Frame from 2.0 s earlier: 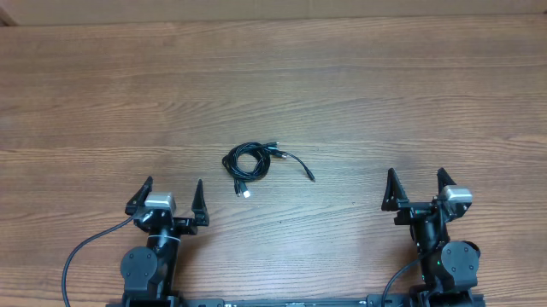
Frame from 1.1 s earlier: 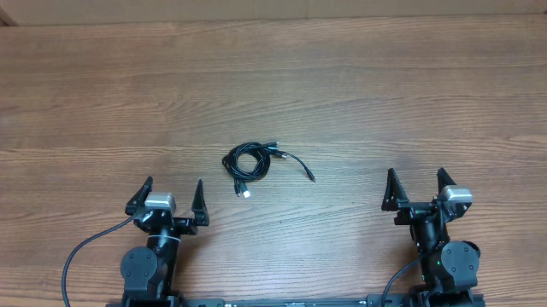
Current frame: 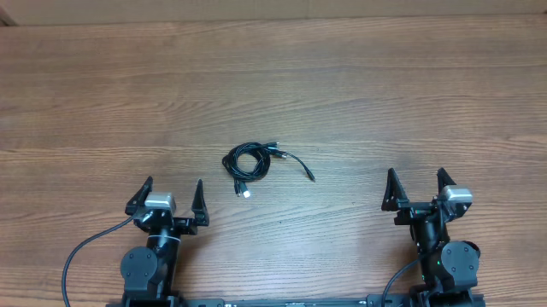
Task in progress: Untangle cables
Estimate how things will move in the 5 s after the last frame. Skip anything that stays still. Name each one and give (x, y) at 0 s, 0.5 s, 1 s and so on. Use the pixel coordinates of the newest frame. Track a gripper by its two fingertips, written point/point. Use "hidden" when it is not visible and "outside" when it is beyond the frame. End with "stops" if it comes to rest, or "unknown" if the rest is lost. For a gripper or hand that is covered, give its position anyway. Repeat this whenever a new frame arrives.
robot's left gripper: (154, 179)/(199, 181) (154, 179)/(199, 181) (154, 179)/(199, 181) (153, 178)/(199, 180) (151, 183)/(197, 184) (154, 172)/(199, 173) (163, 159)/(207, 159) (168, 169)/(211, 164) (187, 158)/(225, 148) (209, 171)/(239, 164) (233, 174)/(239, 172)
robot's right gripper: (394, 170)/(438, 171) (394, 170)/(438, 171) (394, 170)/(438, 171) (392, 171)/(436, 170) (386, 177)/(429, 175) (388, 175)/(433, 173) (386, 167)/(431, 169) (380, 159)/(425, 163) (376, 160)/(420, 164) stops

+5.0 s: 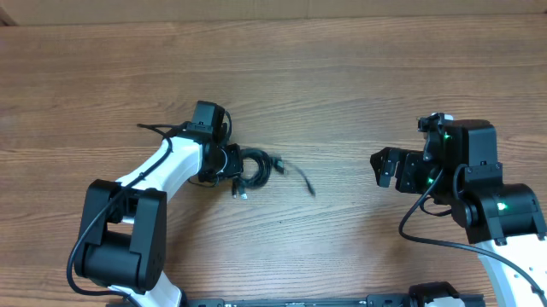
short black cable: (254, 168) (282, 168) (309, 167) (328, 167) (330, 165) (326, 164) (306, 160) (326, 164) stops
long black cable: (259, 170) (285, 171) (311, 173) (329, 174) (330, 172) (325, 174) (306, 180) (320, 194) stops
black USB cable: (251, 170) (279, 169) (308, 168) (326, 168) (328, 166) (324, 166) (305, 164) (324, 167) (327, 168) stops
robot's left gripper: (233, 174)/(239, 172) (255, 147)/(256, 147) (294, 161)/(294, 161) (313, 160)/(314, 160) (317, 159)/(317, 159) (306, 160)/(306, 161) (295, 158)/(295, 158) (313, 161)/(313, 161) (317, 162)/(317, 162) (321, 161)/(321, 161) (322, 160)/(322, 161)
robot's right gripper: (375, 160)/(419, 164) (366, 149)/(407, 152) (341, 157)/(370, 159) (343, 160)/(361, 161) (352, 161)/(352, 161) (360, 163)/(360, 163) (386, 164)/(398, 170) (351, 160)/(364, 159) (350, 158)/(360, 157) (350, 159)/(356, 158) (356, 160)/(356, 160)

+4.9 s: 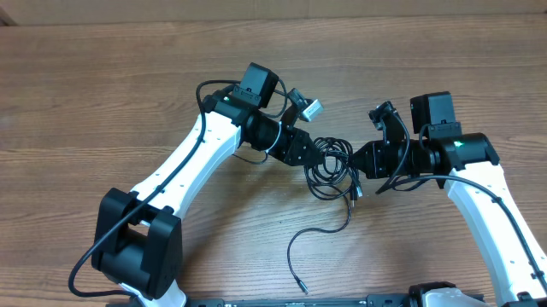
short black cable: (332, 164) (322, 165) (326, 165) (330, 164) (332, 164) (320, 162) (311, 157) (326, 151) (341, 145) (340, 142) (339, 139)
long black cable: (324, 195) (316, 198) (319, 198) (321, 198) (323, 199) (315, 201) (309, 204) (318, 203) (327, 202) (324, 200) (322, 197)
black USB cable: (330, 169) (320, 171) (325, 170) (328, 170) (330, 171) (319, 173) (311, 175) (327, 173) (344, 171) (340, 169) (337, 167)
robot's left gripper: (322, 161)/(322, 161) (312, 164)/(312, 164) (312, 163)/(312, 164) (322, 163)/(323, 163) (322, 163)/(322, 163) (307, 169)/(307, 169) (302, 163)/(302, 163) (317, 156)/(317, 157) (329, 150)/(329, 150) (325, 151)/(325, 151) (325, 146)/(325, 146)
robot's right gripper: (354, 160)/(354, 160) (405, 172)/(405, 172) (351, 160)/(365, 160) (347, 163)/(358, 162) (355, 163)/(355, 163) (391, 173)/(391, 173) (392, 163)/(403, 168) (348, 163)/(365, 166) (346, 152)/(359, 156) (344, 144)/(361, 150) (351, 144)/(369, 151)

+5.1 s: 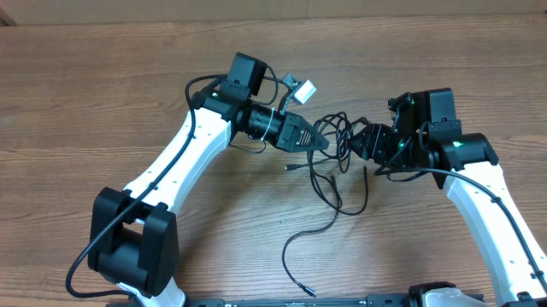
short black cable: (339, 138) (342, 136) (348, 139) (330, 148) (295, 150) (276, 149) (269, 146) (269, 146) (269, 148) (277, 134) (295, 99)
long black cable: (321, 197) (323, 196) (326, 196) (301, 205) (278, 207) (268, 208) (263, 207) (262, 207) (262, 207) (265, 199) (271, 177)
black USB cable: (337, 166) (339, 165) (343, 166) (314, 173) (282, 171) (263, 177) (255, 175) (254, 175) (254, 175) (260, 164) (277, 133)
robot's left gripper: (326, 145)/(326, 145) (331, 144)/(331, 144) (340, 134)/(340, 134) (305, 146)/(305, 146) (269, 140)/(269, 140) (251, 127)/(264, 133) (241, 135)/(256, 138) (245, 154)/(260, 159) (242, 149)/(257, 154) (254, 152)/(259, 154) (286, 102)/(286, 102)
robot's right gripper: (352, 144)/(370, 151) (349, 143)/(368, 150) (354, 155)/(355, 155) (383, 167)/(388, 170) (418, 164)/(425, 169) (406, 164)/(418, 171) (403, 165)/(420, 175) (403, 165)/(420, 175) (403, 165)/(420, 175) (403, 165)/(420, 175) (397, 162)/(415, 172)

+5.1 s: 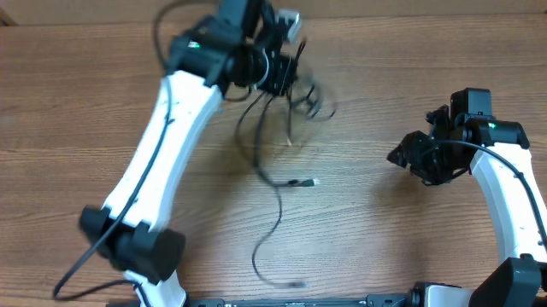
short black cable: (299, 92) (317, 84) (319, 101) (322, 82) (283, 41) (172, 60) (87, 122) (92, 142) (90, 163) (73, 172) (73, 173)
long black cable: (272, 173) (294, 149) (291, 165) stops
black USB cable: (280, 127) (309, 112) (301, 133) stops
robot's left gripper: (295, 77)/(295, 77) (298, 89)/(298, 89) (317, 95)/(317, 95) (314, 93)/(314, 93) outside outside (40, 56)/(40, 55) (70, 91)/(70, 91) (33, 120)/(59, 105) (99, 91)/(127, 75) (197, 75)/(234, 72)
robot's right gripper: (390, 158)/(408, 168) (360, 123)/(368, 127) (338, 132)/(347, 134) (348, 136)/(364, 140) (361, 149)/(380, 153) (364, 150)/(383, 155) (364, 152)/(384, 158) (365, 155)/(384, 160) (365, 155)/(384, 160) (365, 156)/(384, 162) (377, 172)/(399, 179)

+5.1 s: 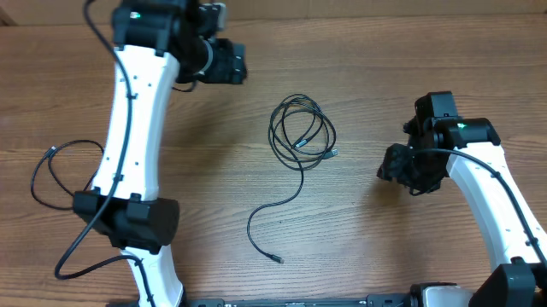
robot's left gripper: (210, 77)/(247, 76) (258, 112)/(290, 113) (284, 145)/(310, 148) (285, 147)/(310, 150) (286, 147)/(310, 150) (287, 147)/(309, 151) (286, 149)/(306, 152) (292, 154)/(310, 157) (283, 151)/(306, 155) (271, 131)/(291, 128) (287, 137)/(306, 136)
robot's right gripper: (383, 176)/(405, 182) (395, 176)/(420, 185) stops

